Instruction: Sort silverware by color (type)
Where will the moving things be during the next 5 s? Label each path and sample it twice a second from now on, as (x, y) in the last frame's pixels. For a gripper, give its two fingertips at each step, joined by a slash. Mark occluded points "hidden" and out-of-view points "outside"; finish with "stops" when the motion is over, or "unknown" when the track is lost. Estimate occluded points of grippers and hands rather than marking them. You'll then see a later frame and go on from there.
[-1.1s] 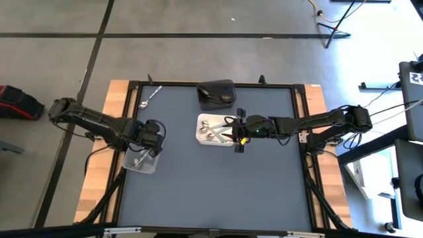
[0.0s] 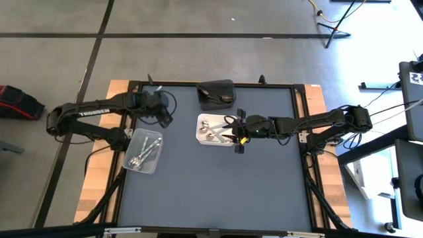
silver spoon: (150, 99) (150, 99) (150, 99) (150, 99) (152, 102) (154, 106) (157, 111) (148, 137) (142, 157) stops
robot's left gripper: (162, 108)/(166, 112) (158, 97)/(161, 101) (151, 95)/(155, 98) (153, 92)/(157, 95) (153, 95)/(157, 97) (159, 95)/(159, 96) (167, 96)/(167, 97) (155, 119)/(156, 120) (148, 139)/(149, 140) (147, 144)/(148, 145) (165, 128)/(168, 132)
robot's right gripper: (222, 135)/(223, 128) (222, 127)/(222, 120) (222, 112)/(223, 105) (220, 109)/(221, 102) (219, 110)/(220, 103) (219, 110)/(220, 103) (217, 118)/(218, 111) (215, 131)/(215, 124) stops

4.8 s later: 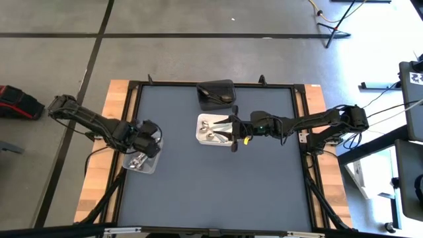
robot's left gripper: (151, 137)/(153, 140) (182, 135)/(183, 139) (176, 140)/(176, 141) (170, 133)/(170, 133) (169, 132)/(169, 132) (169, 135)/(169, 135) stops
robot's right gripper: (213, 131)/(214, 124) (214, 131)/(215, 124) (224, 130)/(224, 129) (240, 129)/(240, 129) (252, 132)/(252, 132) (261, 132)/(261, 131) (266, 131)/(266, 131) stops

